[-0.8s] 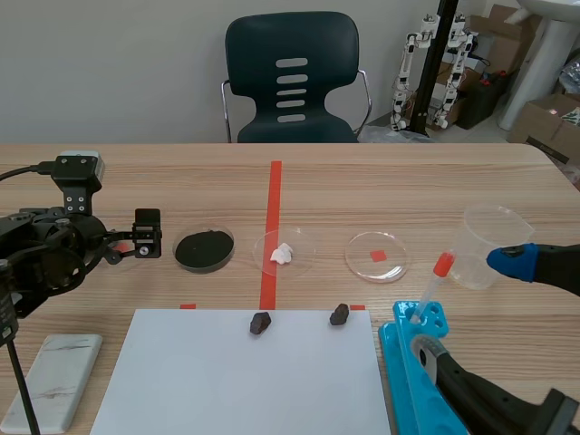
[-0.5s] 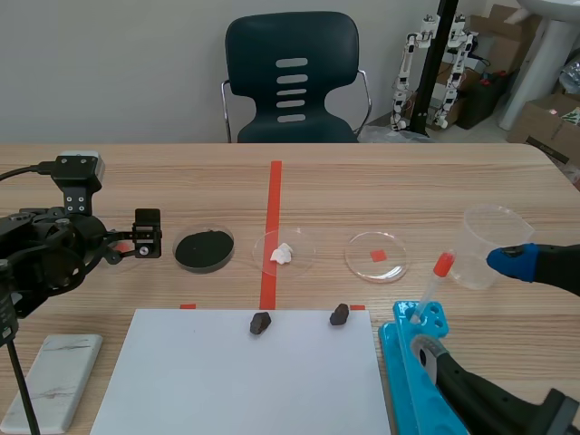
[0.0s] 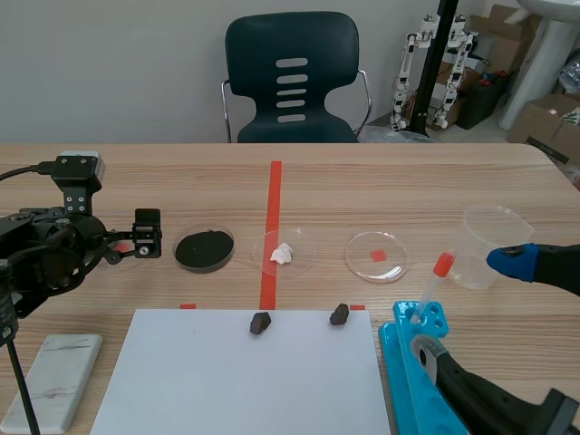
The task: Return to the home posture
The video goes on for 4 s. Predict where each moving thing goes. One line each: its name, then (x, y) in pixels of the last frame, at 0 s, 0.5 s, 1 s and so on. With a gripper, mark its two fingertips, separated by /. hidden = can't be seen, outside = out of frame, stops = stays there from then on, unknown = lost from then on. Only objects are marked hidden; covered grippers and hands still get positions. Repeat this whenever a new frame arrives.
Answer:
robot's left gripper: (82, 227)/(146, 224) (89, 209)/(152, 218) (97, 198)/(166, 237) (98, 284)/(172, 346) (48, 300)/(126, 368) stops

